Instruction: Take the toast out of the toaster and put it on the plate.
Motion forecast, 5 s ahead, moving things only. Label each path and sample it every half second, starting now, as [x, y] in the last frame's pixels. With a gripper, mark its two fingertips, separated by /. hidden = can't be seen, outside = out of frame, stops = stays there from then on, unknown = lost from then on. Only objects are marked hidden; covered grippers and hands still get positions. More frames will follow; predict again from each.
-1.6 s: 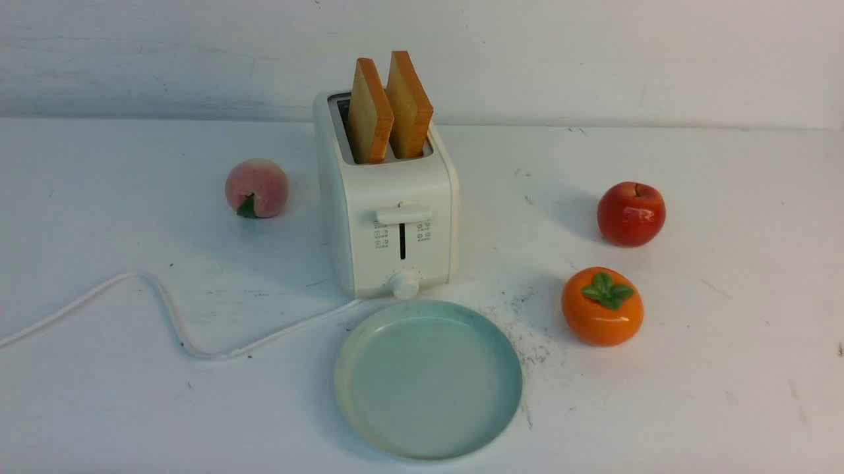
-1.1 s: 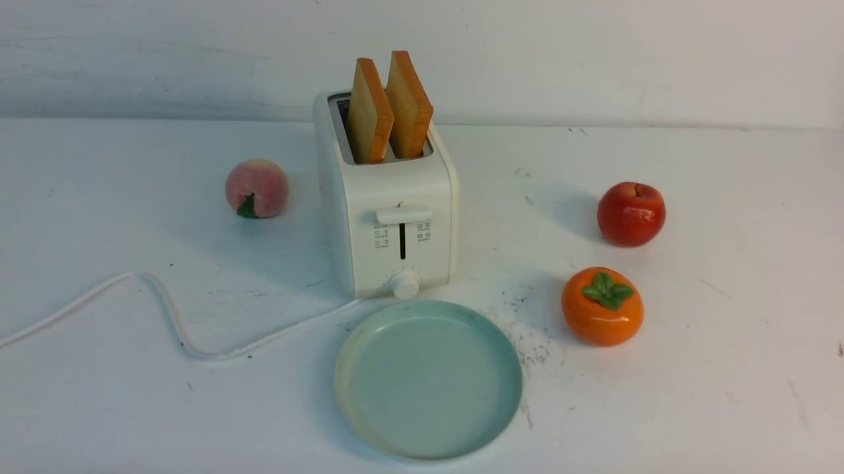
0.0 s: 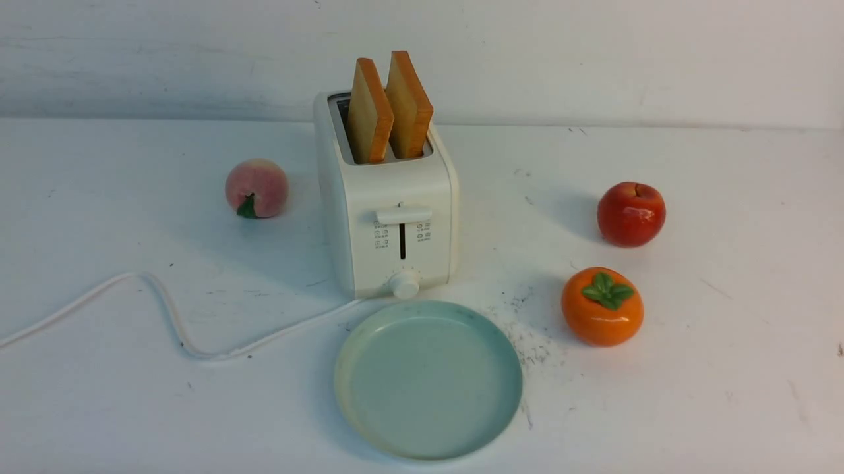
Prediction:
robot's left gripper: outside outside outside/[64, 467] outside/[64, 466] [53, 473]/[41, 448] outside/[45, 451] outside/[69, 473] outside/[70, 473] outside stops
robot's right gripper: outside outside outside outside outside outside [804, 320]/[807, 320] [540, 158]/[542, 158] [449, 100]/[470, 99] [402, 82]/[447, 84] [400, 117]/[429, 117]

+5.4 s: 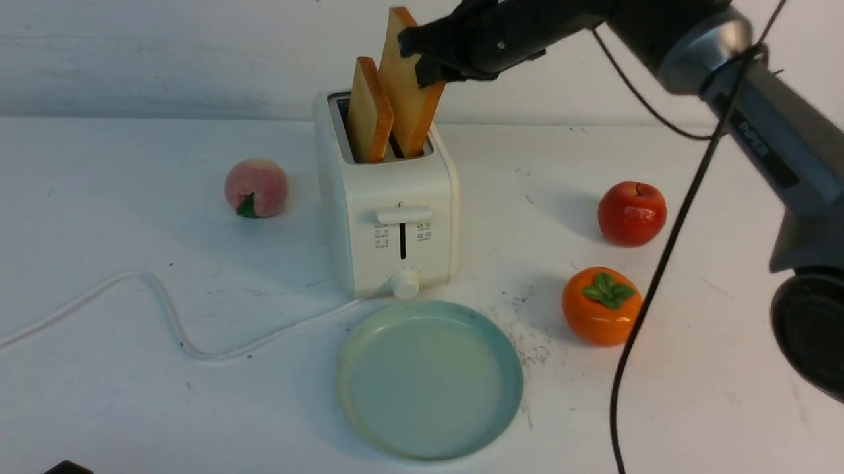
slice of toast: [411, 84] [584, 0] [462, 345] [407, 363] [420, 392] [431, 399] stops
robot's left gripper: outside outside outside outside outside outside [25, 408]/[25, 408] [222, 317]/[222, 317] [397, 94]/[397, 94] [380, 79]/[388, 78] [357, 124]/[412, 119]
robot's right gripper: [423, 69]/[434, 69] outside [496, 325]/[507, 324] [435, 349]/[445, 350] [442, 395]/[485, 387] [554, 283]/[599, 272] [679, 180]/[679, 180] outside outside outside outside

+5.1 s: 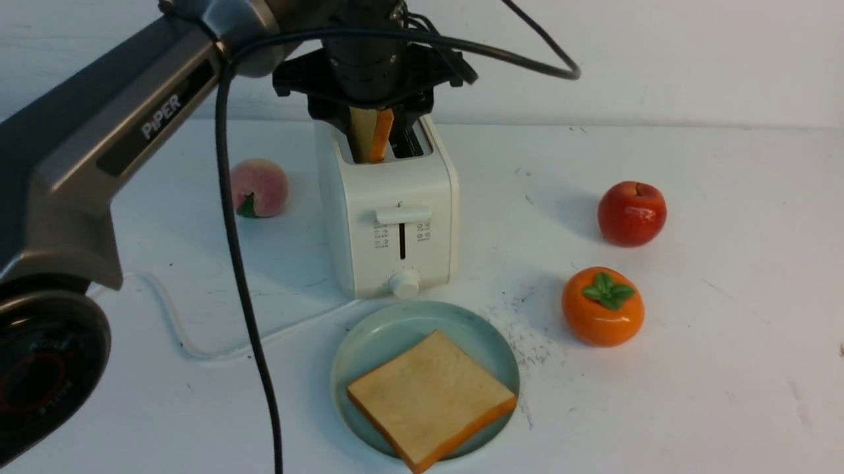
slice of toast: [371, 118] [371, 118] [371, 118] [371, 118] [371, 118] hidden hidden [412, 164] [395, 349] [405, 342] [411, 359]
robot's left gripper: [349, 123]/[404, 120] [344, 118]/[397, 118] [348, 86]/[399, 87] [361, 100]/[409, 103] [354, 104]/[392, 110] [360, 87]/[373, 89] outside [446, 237]/[464, 244] [410, 303]/[423, 312] [426, 319]/[439, 328] [431, 332]/[443, 340]

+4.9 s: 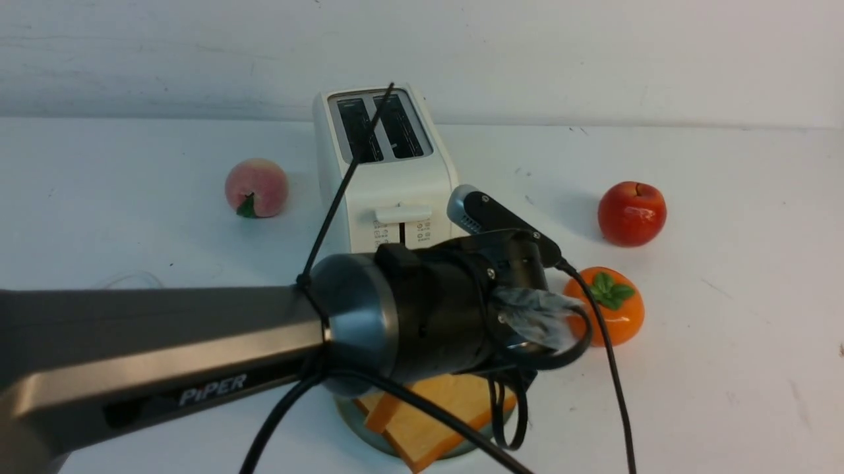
slice of toast: [431, 399] [431, 399] [431, 399] [434, 403] [435, 404] [434, 404] [431, 403] [425, 397] [405, 389] [381, 381] [377, 381]
slice of toast: [410, 358] [422, 368] [435, 380] [446, 384] [450, 387] [448, 387] [444, 383] [431, 378] [408, 369] [389, 331] [393, 301]
pale green plate: [426, 381] [426, 381] [426, 381] [429, 385] [430, 386] [427, 386] [427, 386] [426, 384] [408, 380] [385, 377] [381, 377]
robot's left gripper: [429, 328]/[441, 336] [433, 343]/[453, 356] [428, 363]/[475, 384] [447, 377]/[499, 391] [449, 382]/[504, 396] [430, 382]/[501, 399] [434, 370]/[506, 384] [418, 334]/[488, 350] [419, 330]/[472, 346] [441, 326]/[444, 327] [455, 277]/[456, 277]

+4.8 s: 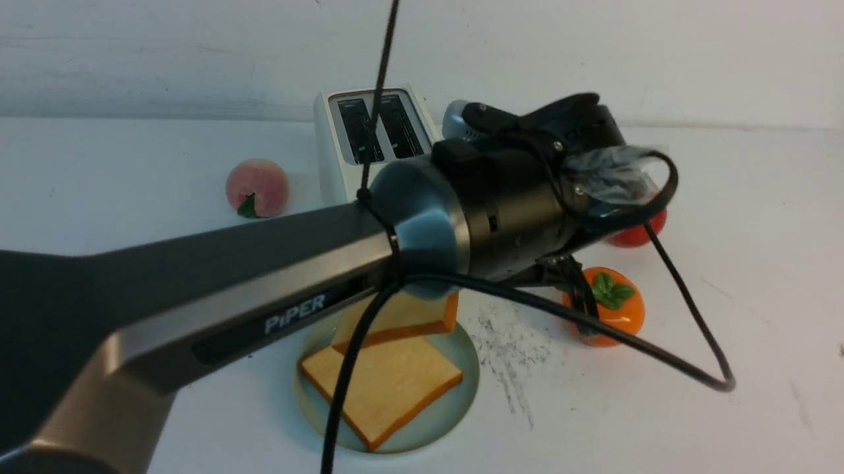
slice of toast: [400, 287] [384, 321] [385, 340] [389, 355] stops
robot's left gripper: [454, 267]/[456, 268] [440, 310]/[440, 310] [428, 326]/[440, 330] [417, 331]/[472, 349] [458, 258]/[461, 259] [438, 170]/[438, 170] [427, 173]/[427, 173] [436, 191]/[436, 191] [433, 186]/[433, 186] [167, 224]/[167, 224] [169, 407]/[169, 407]

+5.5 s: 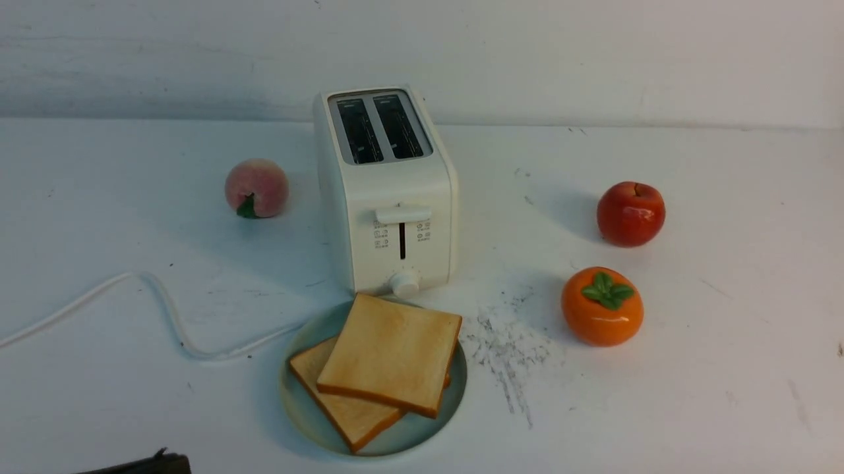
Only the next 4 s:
robot's left gripper: outside [169, 461]/[171, 461] [35, 448]/[40, 448] outside outside stops

